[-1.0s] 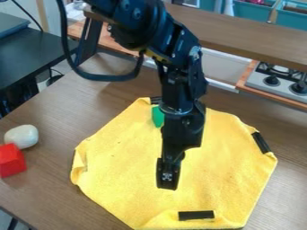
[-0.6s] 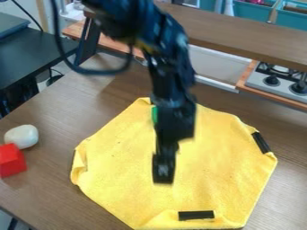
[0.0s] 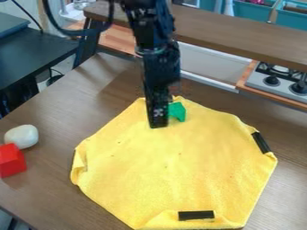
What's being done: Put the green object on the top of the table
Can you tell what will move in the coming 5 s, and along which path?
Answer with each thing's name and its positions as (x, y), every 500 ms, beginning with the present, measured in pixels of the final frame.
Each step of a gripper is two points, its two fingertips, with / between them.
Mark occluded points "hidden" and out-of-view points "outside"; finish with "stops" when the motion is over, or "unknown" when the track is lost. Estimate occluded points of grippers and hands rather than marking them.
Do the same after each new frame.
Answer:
green arch block: (168, 114) (168, 114) (168, 114) (168, 114) (168, 114) (168, 114) (168, 114) (163, 111) (138, 95) (109, 86) (97, 93)
black robot gripper: (159, 127)/(153, 116) (160, 114)/(153, 102) (162, 113)/(154, 100) (165, 112)/(156, 100) (173, 114)/(162, 101) (178, 116)/(167, 103) (178, 116)/(169, 105) (173, 113)/(166, 103) (148, 95)/(140, 86) (119, 84)/(110, 76) (107, 91)/(98, 83)

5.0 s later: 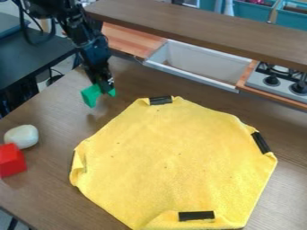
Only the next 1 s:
green arch block: (97, 93) (101, 100) (102, 101)
black robot gripper: (107, 91)/(98, 83) (109, 96)/(96, 87) (106, 88)/(91, 76)

